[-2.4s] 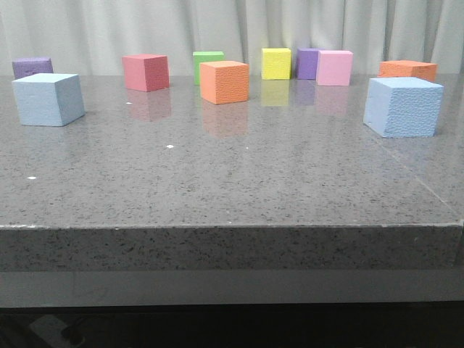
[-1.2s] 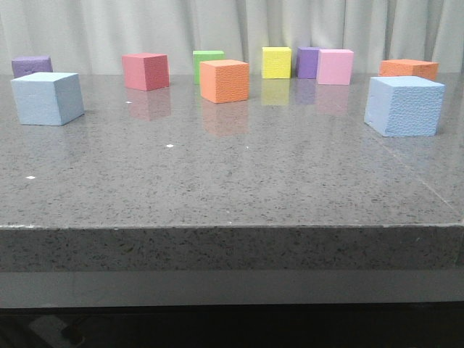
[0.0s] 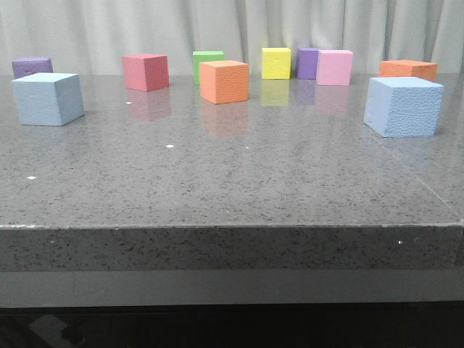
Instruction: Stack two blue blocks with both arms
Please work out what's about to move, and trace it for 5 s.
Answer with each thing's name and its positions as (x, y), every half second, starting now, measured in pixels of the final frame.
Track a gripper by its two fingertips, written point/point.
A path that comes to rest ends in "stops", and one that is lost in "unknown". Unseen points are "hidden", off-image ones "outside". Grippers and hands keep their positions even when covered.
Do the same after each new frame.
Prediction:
textured light blue block: (404, 106) (404, 106) (404, 106) (404, 106) (404, 106) (404, 106) (403, 103) (336, 90) (274, 98) (242, 116) (237, 118)
robot's right gripper: outside outside outside outside outside (378, 62)/(429, 63) (374, 94)/(413, 95) (320, 68)/(363, 73) (233, 72)/(278, 77) (215, 106)/(258, 109) (206, 104)/(255, 108)

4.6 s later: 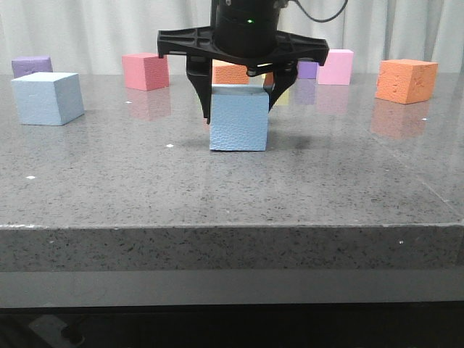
smooth light blue block: (48, 99) (48, 99) (48, 99) (48, 99) (48, 99) (48, 99) (48, 99) (48, 99) (48, 99) (47, 90) (47, 80)
robot's left gripper: outside outside outside outside outside outside outside outside (11, 46)/(54, 49) (30, 92)/(70, 95) (32, 89)/(64, 91)
robot's right gripper: (213, 105)/(256, 109) (204, 104)/(256, 109) (224, 13)/(286, 16) outside outside outside stops

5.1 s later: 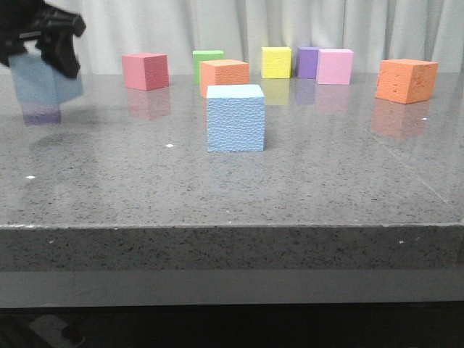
smooth light blue block: (46, 78) (138, 53) (229, 27) (236, 59) (236, 63) stops
robot's left gripper: (33, 75)/(65, 77) outside/(168, 4) (223, 7)/(228, 15) (231, 44)/(234, 55) (232, 43)/(237, 57) outside outside outside outside outside outside

